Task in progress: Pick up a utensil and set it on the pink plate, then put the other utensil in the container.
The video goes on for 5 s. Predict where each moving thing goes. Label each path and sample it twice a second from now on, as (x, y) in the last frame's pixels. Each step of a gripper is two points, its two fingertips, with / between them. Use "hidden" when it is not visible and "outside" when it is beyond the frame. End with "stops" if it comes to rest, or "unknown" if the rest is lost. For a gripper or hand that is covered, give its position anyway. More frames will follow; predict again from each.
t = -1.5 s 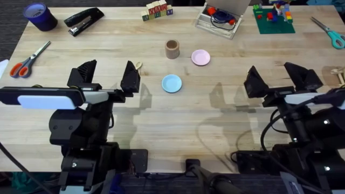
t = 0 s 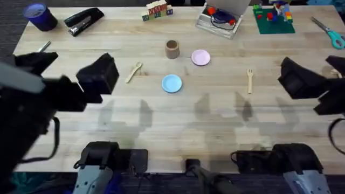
robot's left gripper: (56, 53)/(101, 54) (61, 45)/(105, 45) (73, 43)/(113, 43) (83, 46)/(119, 49) (101, 50)/(130, 56) (111, 58)/(135, 65) (118, 62)/(139, 69) (126, 61)/(146, 70) (127, 68)/(146, 76) (128, 68)/(146, 77) (134, 71)/(140, 73)
robot's right gripper: (289, 58)/(328, 58) (293, 52)/(334, 53) (285, 54)/(324, 56) (287, 45)/(327, 47) stops

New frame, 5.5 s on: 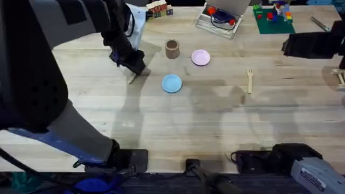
wooden spoon: (137, 73) (134, 61) (146, 43) (172, 46) (185, 45) (194, 47) (198, 51) (199, 53) (200, 55) stops
robot's left gripper: (137, 72)/(137, 72) (134, 62)/(135, 62) (147, 40)/(147, 40) (177, 43)/(177, 43) (187, 42)/(187, 42) (195, 43)/(195, 43) (199, 48)/(199, 48) (200, 50)/(200, 50) (203, 57)/(203, 57) (200, 55)/(206, 57) (202, 46)/(210, 50)

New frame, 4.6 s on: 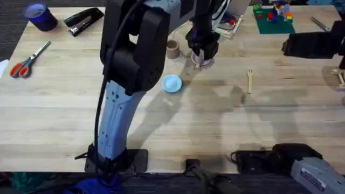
robot's left gripper: (200, 55)/(206, 57) (201, 44)/(211, 50) (186, 43)/(206, 54) (173, 44)/(194, 58) (142, 51)/(168, 66) (117, 67)/(149, 83) (114, 73)/(146, 91) (127, 73)/(155, 97) (127, 73)/(155, 97) (127, 74)/(155, 98) (126, 78)/(154, 102)
robot's right gripper: (287, 45)/(327, 47) (287, 45)/(327, 47) (287, 45)/(327, 47) (287, 47)/(326, 49) (287, 47)/(326, 49) (287, 47)/(326, 49) (285, 47)/(323, 50) (272, 64)/(307, 68) (256, 63)/(286, 67) (246, 72)/(272, 76) (240, 76)/(264, 80)

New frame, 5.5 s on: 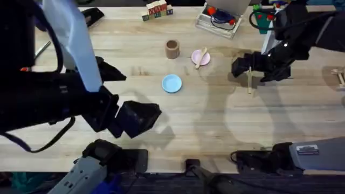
wooden fork: (250, 81) (250, 81) (250, 80) (250, 84) (255, 54) (244, 22) (233, 13) (222, 4) (200, 7) (182, 11) (176, 18)
robot's right gripper: (237, 75)/(260, 79) (237, 77)/(260, 81) (249, 78)/(249, 78) (250, 81)/(250, 81) (254, 55)/(254, 55) (244, 18)/(244, 18) outside outside (196, 2)/(196, 2) (182, 10)/(182, 9) (172, 24)/(172, 24)

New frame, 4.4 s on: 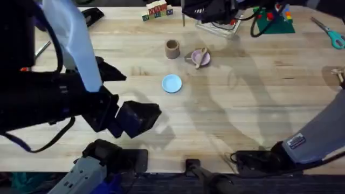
wooden fork: (183, 10) (177, 16) (172, 23) (168, 30) (169, 38) (168, 45) stops
robot's right gripper: (184, 7)/(184, 7) (172, 23)/(172, 23) (171, 24)/(171, 24) (169, 30)/(169, 30) (169, 38)/(169, 38) (171, 46)/(168, 31) (169, 36)/(167, 20) (164, 9)/(165, 3) (174, 15)/(183, 18) (199, 13)/(217, 8) (228, 33)/(250, 24)

